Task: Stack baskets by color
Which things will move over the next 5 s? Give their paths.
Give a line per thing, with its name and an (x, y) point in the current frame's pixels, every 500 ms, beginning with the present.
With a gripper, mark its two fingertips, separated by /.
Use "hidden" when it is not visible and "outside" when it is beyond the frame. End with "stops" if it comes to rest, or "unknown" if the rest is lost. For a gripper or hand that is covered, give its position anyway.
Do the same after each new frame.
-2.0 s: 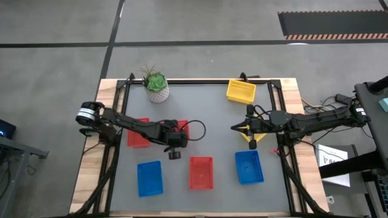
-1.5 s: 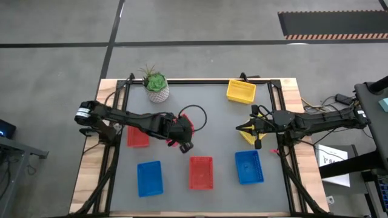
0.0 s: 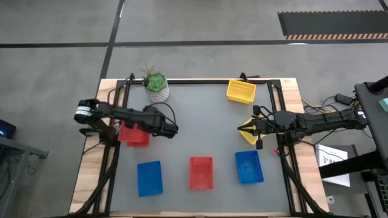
robot's left gripper: (145, 123)/(145, 123) (146, 123)/(146, 123) (147, 124)/(147, 124) (146, 124)/(148, 124) (150, 123)/(154, 124) (188, 130)/(189, 133) (196, 139)/(197, 143) (194, 153)/(194, 157) (190, 155)/(189, 159) (185, 151)/(185, 155) (184, 149)/(184, 152)
robot's right gripper: (238, 128)/(238, 128) (238, 128)/(238, 128) (238, 128)/(238, 128) (238, 128)/(238, 128) (238, 128)/(238, 128) (238, 128)/(238, 128) (237, 129)/(237, 129) (238, 130)/(238, 130) (232, 138)/(232, 138) (229, 152)/(229, 152) (231, 164)/(231, 164)

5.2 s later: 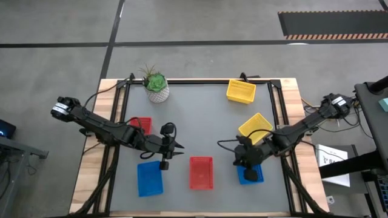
robot's left gripper: (184, 149)/(184, 152) (184, 149)/(184, 153) (185, 149)/(185, 153) (186, 149)/(186, 153) (186, 149)/(186, 153) (186, 149)/(186, 153) (186, 149)/(186, 153) (193, 155)/(192, 159) (202, 167)/(202, 171) (202, 190)/(202, 194) (202, 193)/(202, 197)
robot's right gripper: (234, 165)/(234, 165) (237, 168)/(237, 168) (240, 182)/(240, 182) (244, 195)/(244, 194) (255, 197)/(254, 188) (247, 190)/(247, 182) (234, 184)/(233, 177) (219, 179)/(217, 174) (219, 157)/(218, 154) (231, 144)/(231, 142) (232, 143)/(232, 141)

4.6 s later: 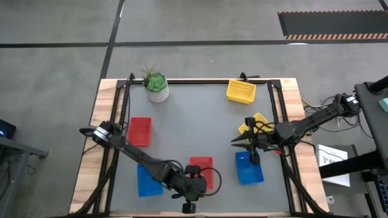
red plastic basket: (201, 173) (201, 173) (201, 173) (196, 167) (187, 156) (176, 145) (154, 134) (139, 128) stops
robot's left gripper: (203, 193)/(203, 196) (201, 192)/(200, 197) (204, 186)/(204, 193) (202, 183)/(201, 189) (197, 178)/(197, 178) (170, 160)/(170, 160) (145, 145)/(145, 145) (137, 141)/(137, 141) (137, 142)/(137, 142) (139, 142)/(138, 145) (152, 142)/(153, 146)

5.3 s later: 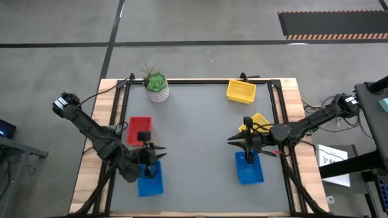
blue plastic basket: (150, 179) (150, 179) (150, 179) (150, 179) (150, 179) (150, 179) (150, 178) (169, 173) (198, 164) (227, 156) (246, 150)
robot's left gripper: (166, 149)/(166, 153) (178, 151)/(178, 155) (181, 149)/(181, 153) (174, 171)/(174, 175) (156, 191)/(156, 195) (154, 193)/(154, 200) (155, 193)/(155, 196) (167, 193)/(167, 193) (202, 183)/(202, 183) (221, 173)/(221, 173) (240, 166)/(240, 166)
robot's right gripper: (228, 142)/(228, 140) (227, 143)/(227, 140) (232, 152)/(232, 150) (232, 151)/(231, 149) (227, 151)/(227, 149) (231, 150)/(230, 148) (232, 152)/(232, 150) (241, 148)/(240, 146) (247, 148)/(246, 146) (254, 142)/(253, 140) (260, 143)/(259, 141)

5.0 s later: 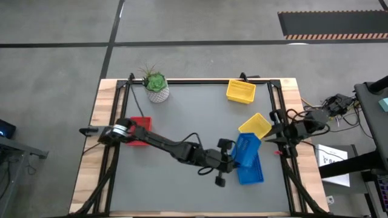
blue plastic basket: (246, 150) (246, 157) (246, 160) (247, 164) (247, 168) stops
robot's left gripper: (240, 166)/(240, 166) (242, 171)/(242, 171) (242, 170)/(242, 171) (242, 171)/(241, 175) (236, 169)/(235, 174) (215, 164)/(214, 169) (199, 145)/(199, 150) (196, 142)/(196, 148) stops
robot's right gripper: (260, 143)/(259, 141) (260, 143)/(259, 141) (260, 143)/(259, 141) (260, 144)/(259, 141) (257, 144)/(256, 142) (243, 147)/(242, 145) (238, 160)/(238, 159) (243, 170)/(244, 168) (235, 176)/(240, 169) (233, 171)/(237, 166) (232, 172)/(236, 167)

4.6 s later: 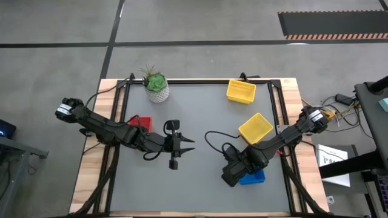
blue plastic basket: (247, 168) (247, 168) (245, 165) (242, 160) (241, 156) (244, 159) stops
blue plastic basket: (250, 168) (250, 168) (247, 165) (243, 161) (241, 157) (244, 159) stops
robot's left gripper: (195, 142)/(194, 147) (195, 142)/(195, 147) (195, 142)/(194, 147) (195, 142)/(194, 147) (195, 142)/(195, 147) (194, 139)/(195, 144) (194, 137)/(194, 142) (194, 134)/(194, 139) (191, 136)/(190, 140) (179, 130)/(179, 135) (178, 130)/(178, 135)
robot's right gripper: (232, 172)/(237, 167) (232, 172)/(237, 167) (234, 170)/(235, 170) (239, 171)/(239, 171) (253, 171)/(253, 171) (257, 171)/(257, 171) (255, 172)/(255, 171) (254, 179)/(251, 175) (234, 162)/(234, 159) (238, 150)/(238, 149) (258, 145)/(256, 139)

